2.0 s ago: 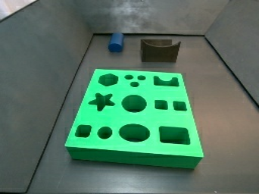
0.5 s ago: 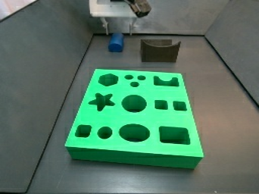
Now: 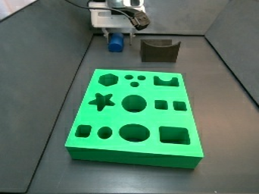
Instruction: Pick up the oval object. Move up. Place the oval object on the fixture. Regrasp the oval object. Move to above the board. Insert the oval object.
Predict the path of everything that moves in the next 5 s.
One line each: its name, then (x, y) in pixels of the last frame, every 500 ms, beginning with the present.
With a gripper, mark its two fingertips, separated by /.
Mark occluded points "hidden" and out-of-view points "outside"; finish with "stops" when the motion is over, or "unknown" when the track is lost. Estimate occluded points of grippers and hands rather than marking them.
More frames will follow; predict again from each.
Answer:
blue oval peg: (116, 43) (118, 43) (119, 43) (119, 41) (119, 26) (119, 11) (119, 1) hidden (138, 1) hidden hidden
gripper: (130, 43)/(110, 43) (124, 44)/(116, 43) (126, 42)/(117, 42) (126, 41)/(117, 41) (127, 29)/(118, 29) (127, 15)/(117, 15) outside (137, 1)/(125, 2) (149, 4)/(137, 5) (159, 5)/(147, 5) (166, 3)/(154, 3)

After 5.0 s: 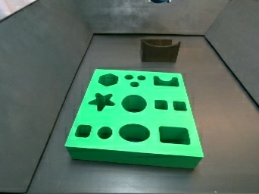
blue oval peg: hidden hidden (161, 14) (160, 30) (160, 40) (160, 45) stops
gripper: (166, 3)/(154, 3) (168, 3)/(157, 3) (166, 21)/(155, 21) (164, 41)/(154, 41) (164, 50)/(154, 49) (172, 45)/(150, 45) (176, 28)/(151, 28) (180, 15)/(154, 14) (186, 2)/outside (185, 2)/outside outside

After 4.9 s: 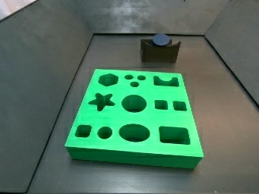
blue oval peg: (159, 45) (159, 45) (159, 45) (159, 45) (159, 45) (159, 45) (159, 45) (159, 43) (163, 32) (169, 17) hidden
gripper: (184, 1)/outside outside outside outside (175, 10)/(149, 9) (172, 28)/(147, 28) (170, 41)/(147, 42) (171, 43)/(148, 44) (169, 34)/(158, 34) (177, 12)/(165, 13) outside

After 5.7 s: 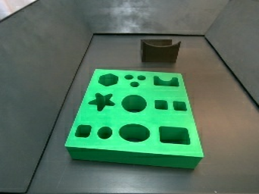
blue oval peg: hidden hidden hidden hidden hidden (125, 10) (127, 41) (128, 71) (128, 98) (127, 108) (132, 110)
gripper: outside outside outside outside outside outside (147, 35)/(118, 35) (141, 70)/(115, 70) (142, 94)/(117, 93) (140, 104)/(116, 103) (145, 104)/(122, 105)

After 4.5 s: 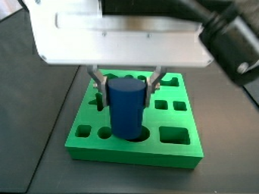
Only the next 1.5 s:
blue oval peg: (127, 108) (132, 110) (136, 118) (122, 126)
green board with shaped holes: (135, 117) (135, 117) (135, 117) (126, 118)
gripper: (140, 104)/(116, 103) (145, 104)/(122, 105) (151, 113)/(129, 113) (133, 124)/(112, 123)

